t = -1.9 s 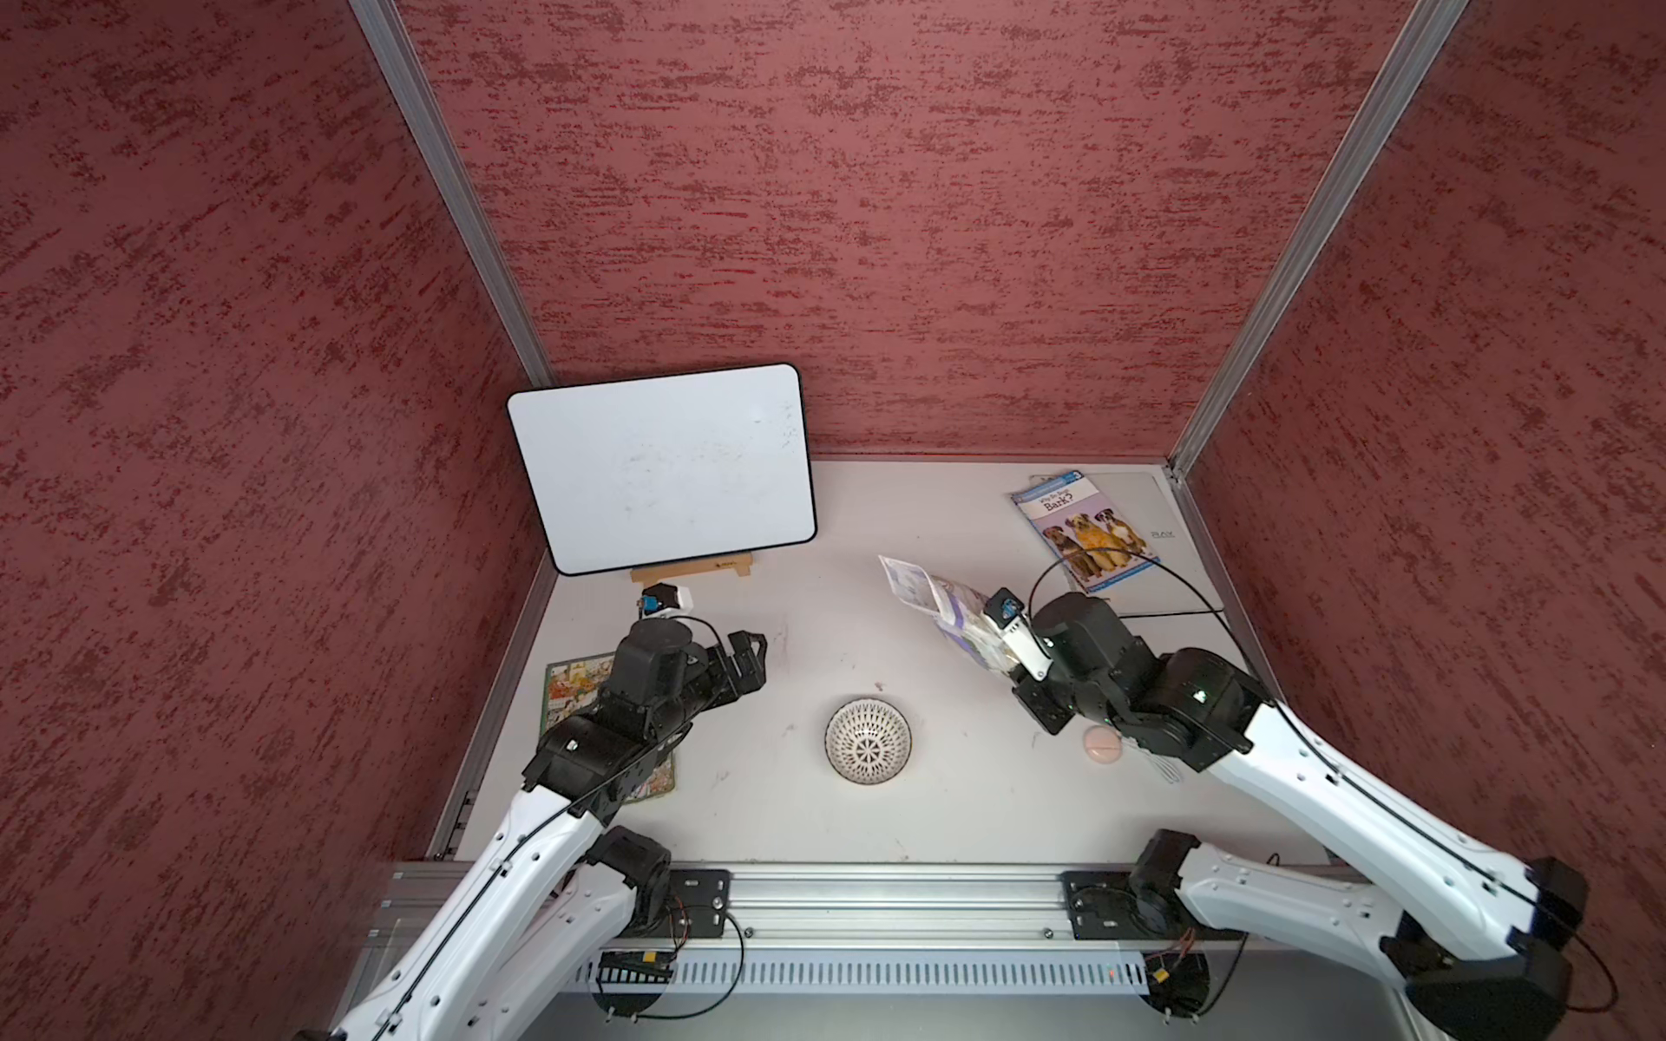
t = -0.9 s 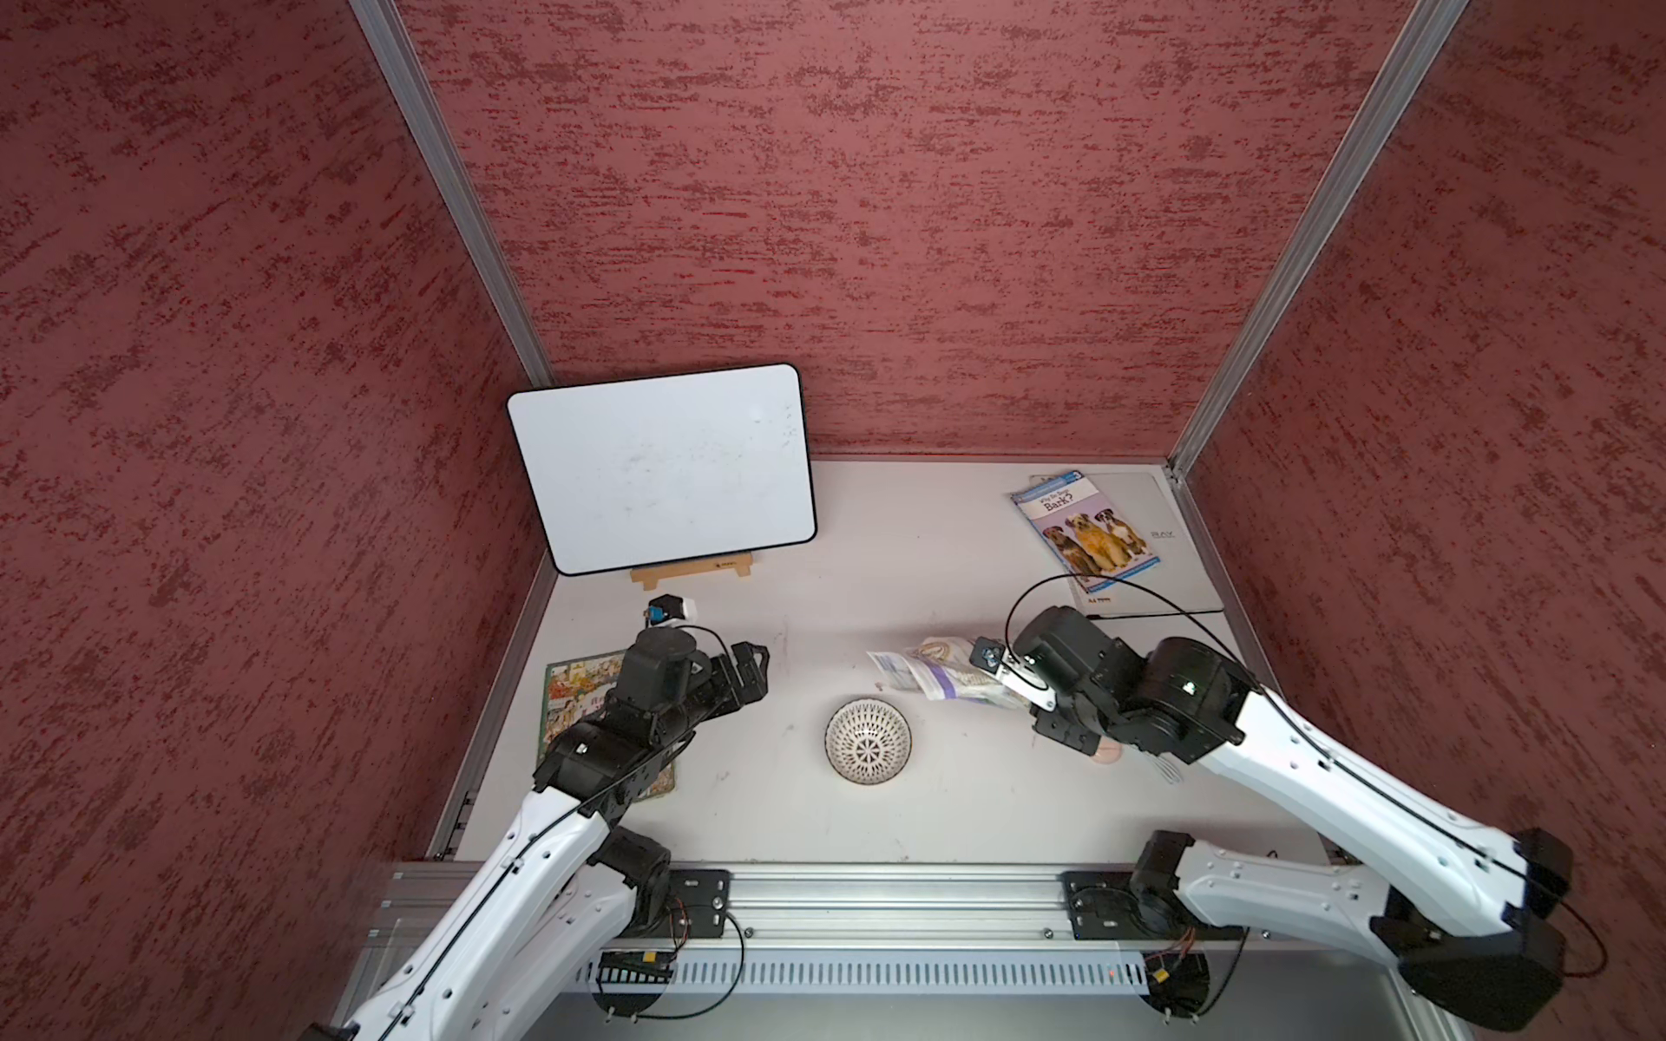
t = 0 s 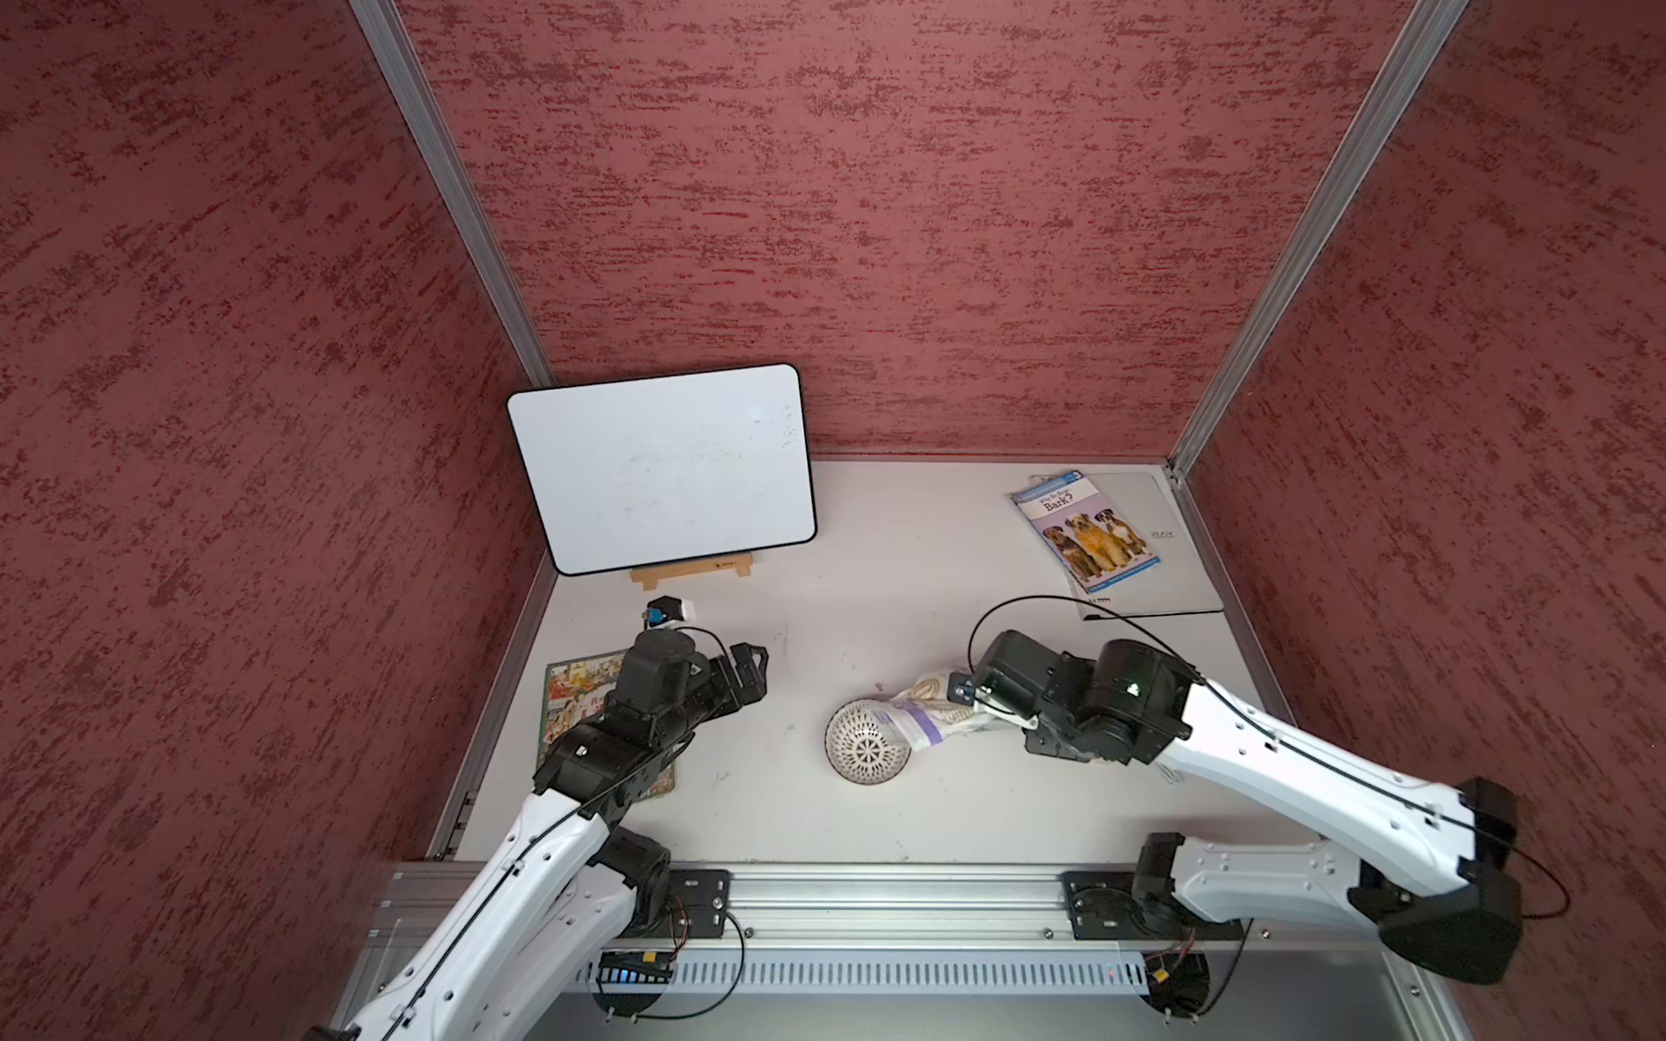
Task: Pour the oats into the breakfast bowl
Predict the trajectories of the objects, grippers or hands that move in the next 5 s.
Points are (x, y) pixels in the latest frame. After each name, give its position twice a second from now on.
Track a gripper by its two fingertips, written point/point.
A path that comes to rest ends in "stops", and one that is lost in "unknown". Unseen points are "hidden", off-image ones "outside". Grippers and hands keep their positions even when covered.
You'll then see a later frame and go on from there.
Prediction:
robot's right gripper: (1042, 706)/(1045, 682) (1040, 700)/(1038, 676) (1035, 681)/(1031, 658) (1028, 670)/(1023, 648) (1019, 656)/(1013, 636) (1008, 647)/(1000, 628) (998, 641)/(990, 623) (996, 639)/(987, 622) stops

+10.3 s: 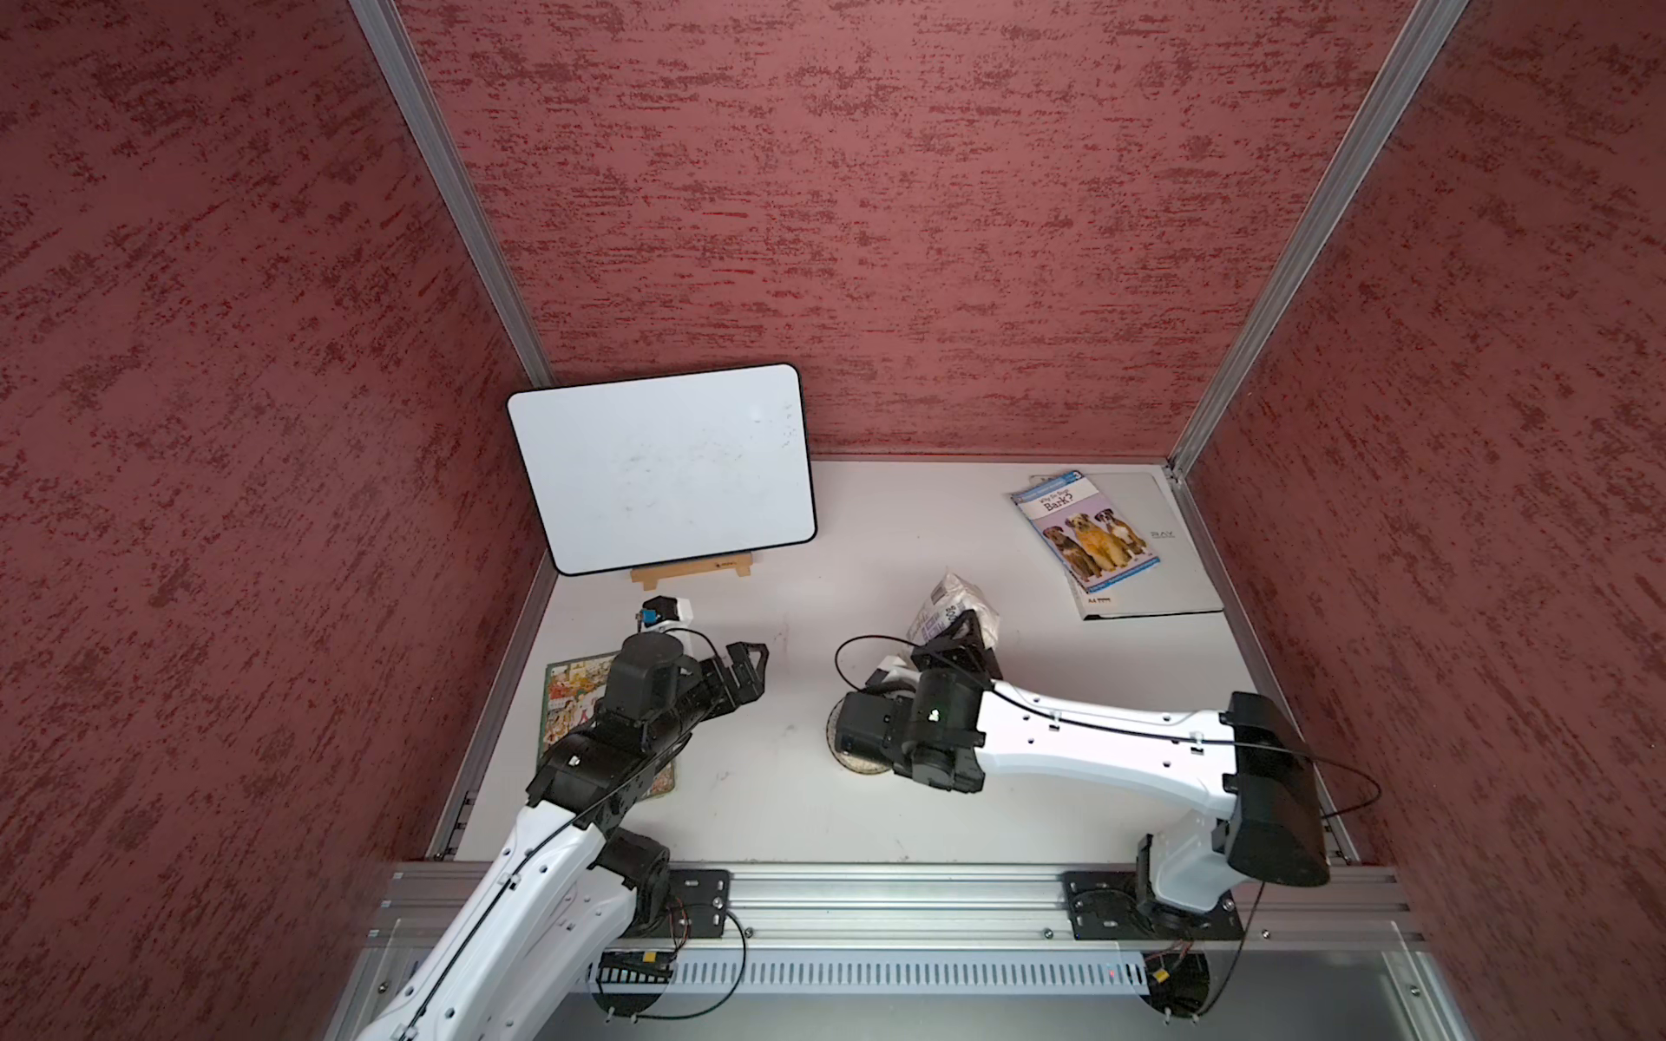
robot's right gripper: (977, 625)/(968, 612) (974, 627)/(965, 614) (974, 626)/(965, 614) (975, 625)/(967, 613) (977, 625)/(968, 613) (983, 629)/(975, 617) (993, 641)/(987, 628) (988, 635)/(982, 622) (985, 636)/(979, 624) (1000, 653)/(997, 639) (1017, 662)/(1017, 648)

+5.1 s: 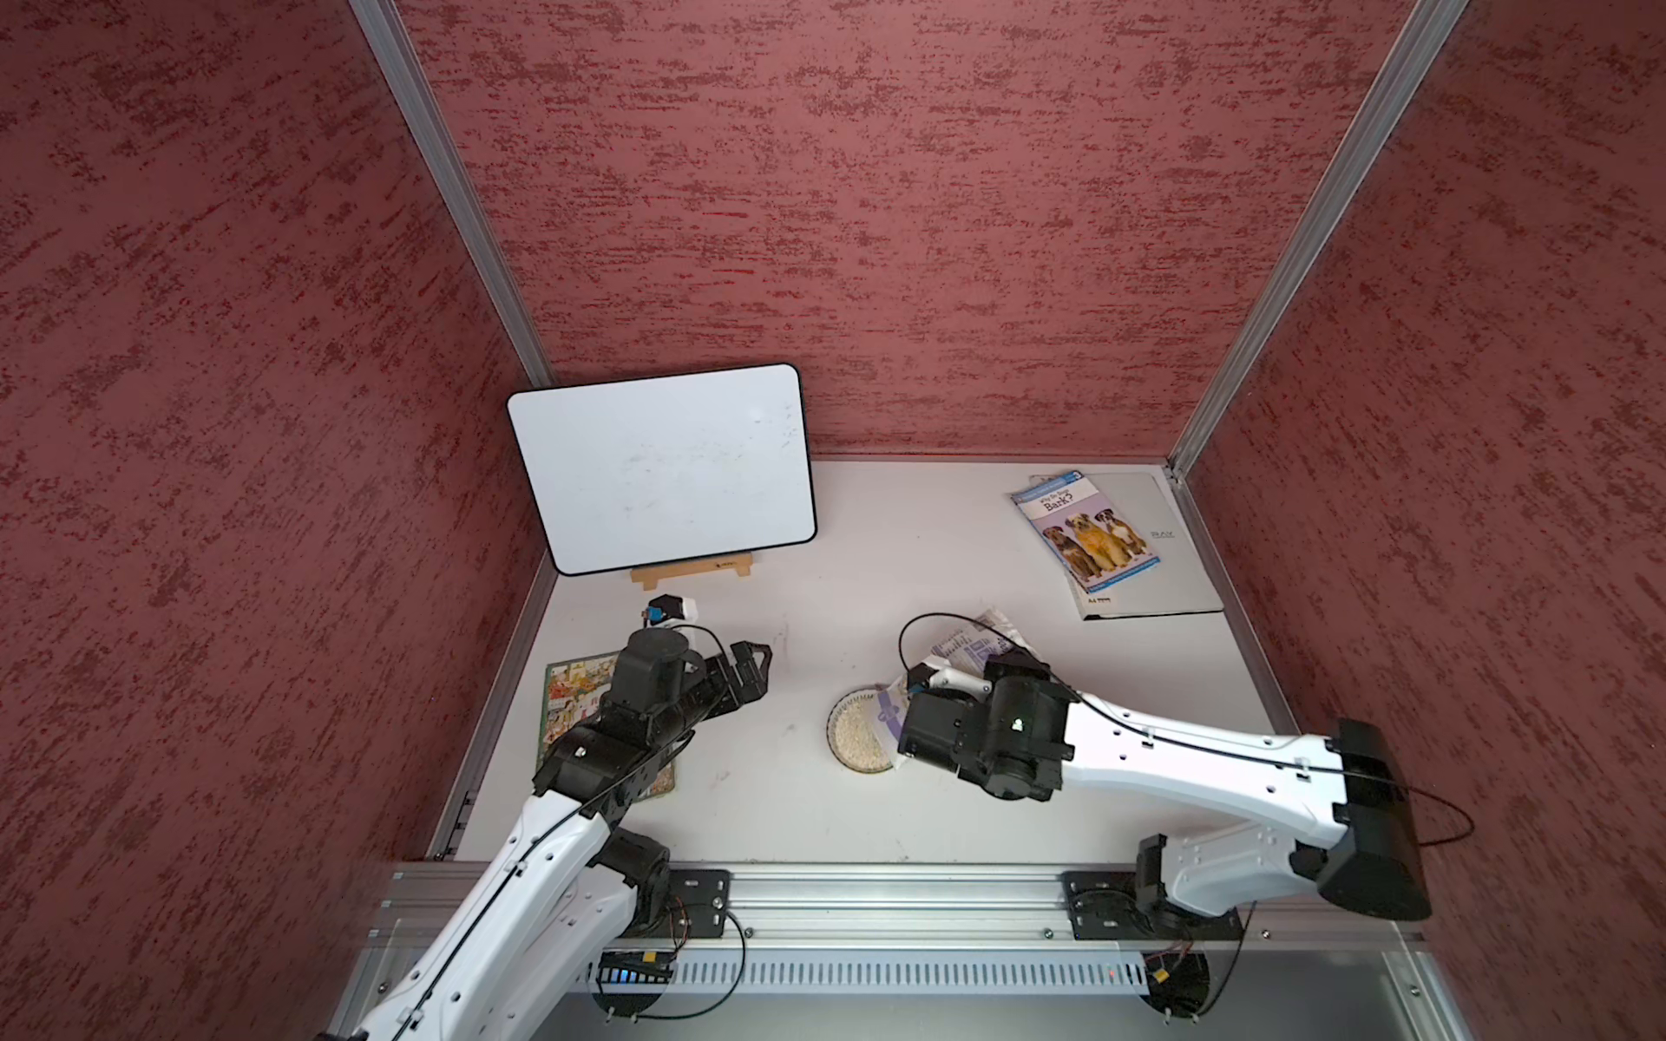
white and purple oats bag: (950, 677) (940, 656) (928, 622) stops
robot's left gripper: (713, 671)/(770, 652) (715, 665)/(770, 644) (714, 663)/(768, 639) (713, 663)/(768, 639) (747, 644)/(804, 623) (855, 610)/(916, 597) (883, 604)/(926, 592) (879, 602)/(923, 587) (882, 599)/(921, 586) (901, 595)/(920, 588) (915, 593)/(916, 593)
robot's right gripper: (1018, 663)/(1020, 648) (1018, 662)/(1025, 648) (1004, 649)/(1016, 639) (974, 662)/(989, 657) (970, 679)/(983, 676) (957, 668)/(970, 665) stops

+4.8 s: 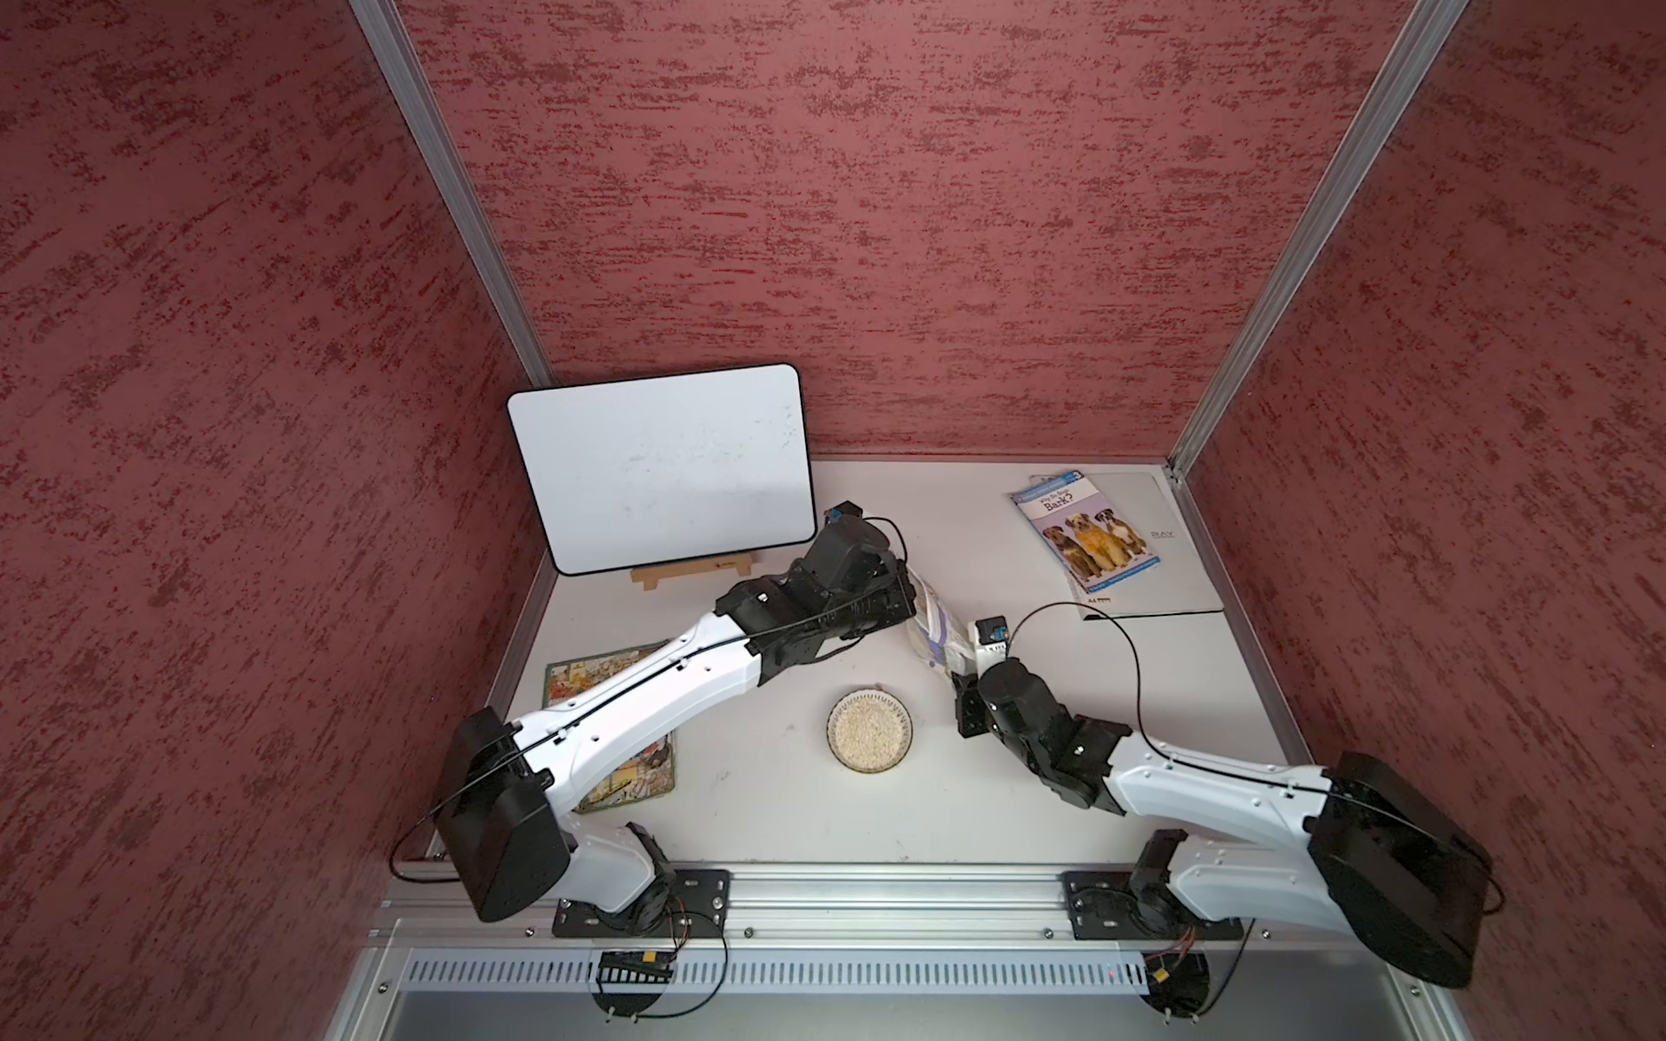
white and purple oats bag: (934, 622) (934, 625) (942, 630) (943, 632) (944, 633) (945, 635) (942, 633) (940, 634) (928, 638) (904, 637) (885, 635)
robot's left gripper: (914, 592)/(914, 592) (922, 585)/(922, 585) (947, 578)/(948, 578) (958, 592)/(958, 592) (944, 592)/(960, 587) (907, 582)/(942, 571) (828, 598)/(881, 582) (812, 598)/(868, 588) (832, 591)/(885, 606) (823, 580)/(872, 609) (824, 581)/(858, 615)
robot's right gripper: (953, 675)/(965, 672) (952, 672)/(980, 671) (953, 679)/(984, 674) (959, 679)/(988, 670) (953, 670)/(978, 659) (955, 657)/(977, 647) (957, 644)/(968, 639) (962, 643)/(964, 642) (957, 633)/(959, 631) (937, 602)/(939, 600) (921, 598)/(922, 596)

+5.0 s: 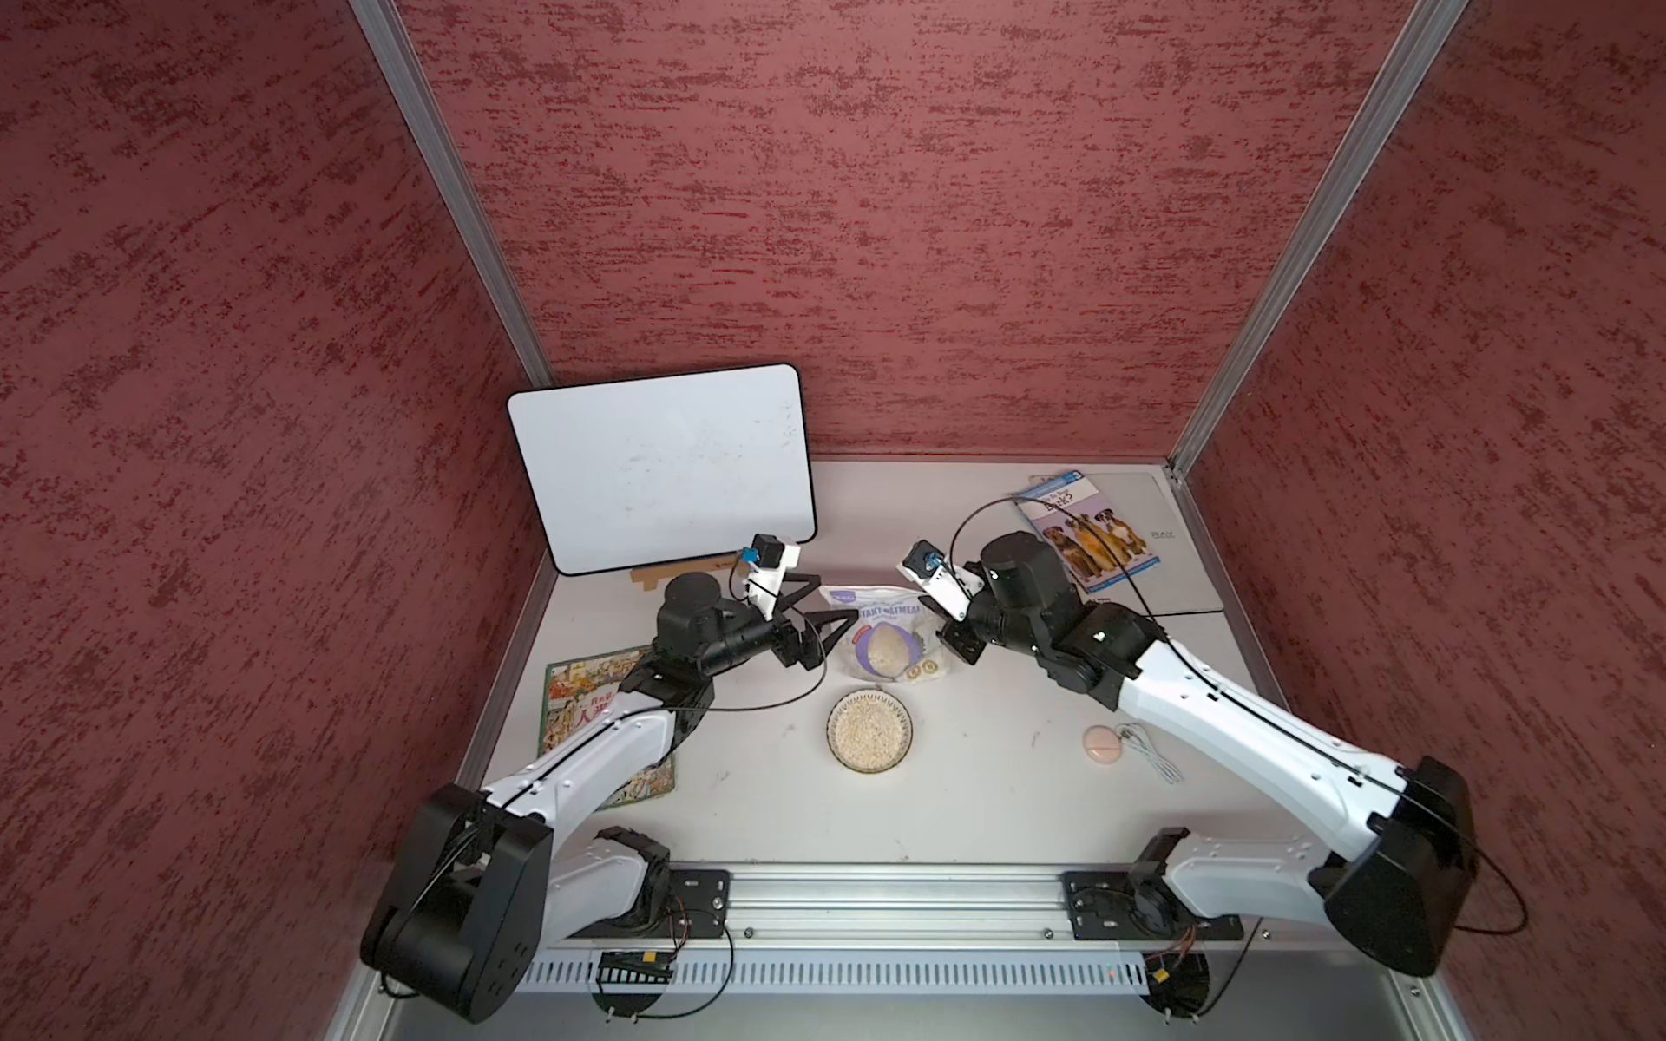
robot's left gripper: (822, 581)/(858, 615) (845, 599)/(861, 622) (844, 600)/(851, 609) (843, 600)/(848, 605) (850, 604)/(851, 605) (856, 601)/(856, 602) (863, 597)/(863, 598) stops
robot's right gripper: (922, 598)/(923, 596) (914, 599)/(915, 597) (921, 596)/(923, 595) (925, 594)/(927, 593) (929, 597)/(938, 587) (934, 587)/(945, 568) (941, 591)/(949, 567) (930, 582)/(936, 559) (926, 583)/(927, 581) stops

